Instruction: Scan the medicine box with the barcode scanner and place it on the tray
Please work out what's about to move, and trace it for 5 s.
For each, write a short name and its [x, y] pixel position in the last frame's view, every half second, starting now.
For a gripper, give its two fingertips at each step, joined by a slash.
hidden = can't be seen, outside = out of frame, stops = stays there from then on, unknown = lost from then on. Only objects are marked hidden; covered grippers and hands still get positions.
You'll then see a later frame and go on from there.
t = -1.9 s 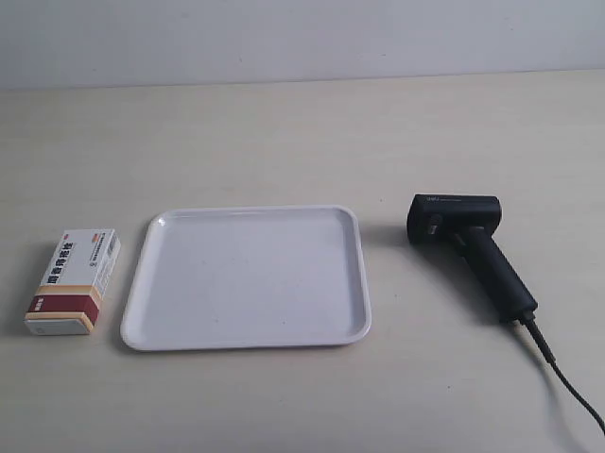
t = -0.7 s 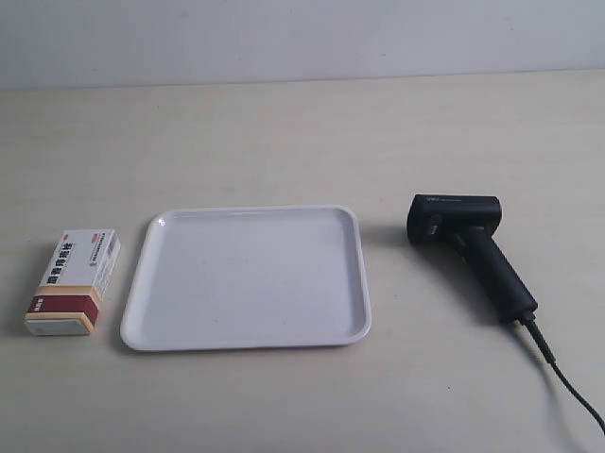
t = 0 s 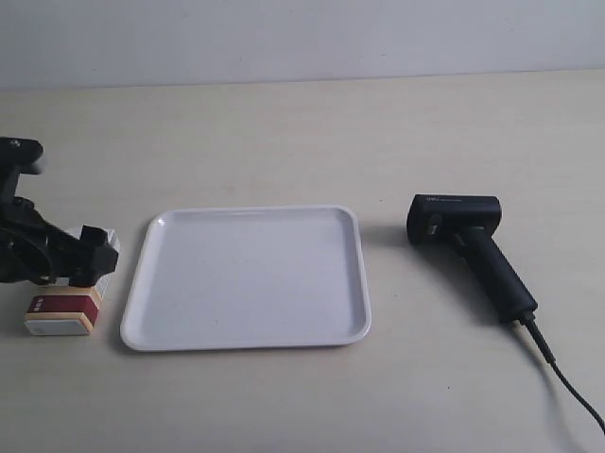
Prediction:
white and red medicine box: [74, 281] [69, 279] [118, 249] [166, 218] [203, 206] [220, 222] [232, 235] [222, 239] [222, 238] [226, 244] [228, 251]
black barcode scanner: [474, 248] [474, 248] [474, 248] [474, 248] [474, 249] [476, 251] [480, 249] [492, 232] [503, 224] [503, 242] [500, 252]
robot's left gripper: [28, 248]/[115, 260] [55, 273]/[104, 281] [97, 157]/[134, 189] [194, 170]/[198, 223] [195, 177]/[198, 230] [217, 194]/[217, 247] [234, 204]/[230, 256] [230, 219]/[226, 269] [227, 222]/[225, 270] [227, 235]/[230, 279] [227, 231]/[236, 280]
robot's right gripper: outside outside outside [477, 236]/[541, 237] [456, 243]/[505, 238] [451, 241]/[500, 231] [449, 253]/[498, 239] [458, 227]/[507, 207] [471, 232]/[522, 219] [475, 248]/[526, 240] [476, 254]/[527, 250]

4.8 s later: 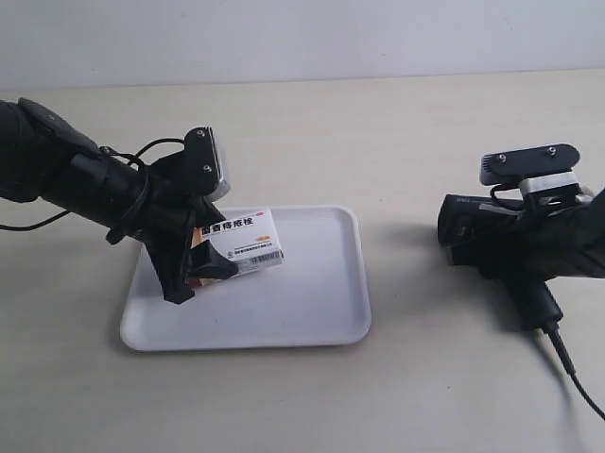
white and red medicine box: [228, 247] [227, 257] stops
robot's left gripper: [228, 231]/[235, 274] [225, 223]/[234, 296] [173, 64]/[176, 68] [2, 161]/[5, 162] outside outside outside outside stops
robot's right gripper: [475, 253]/[527, 248] [443, 236]/[528, 235] [538, 62]/[565, 59] outside outside outside outside outside outside outside outside

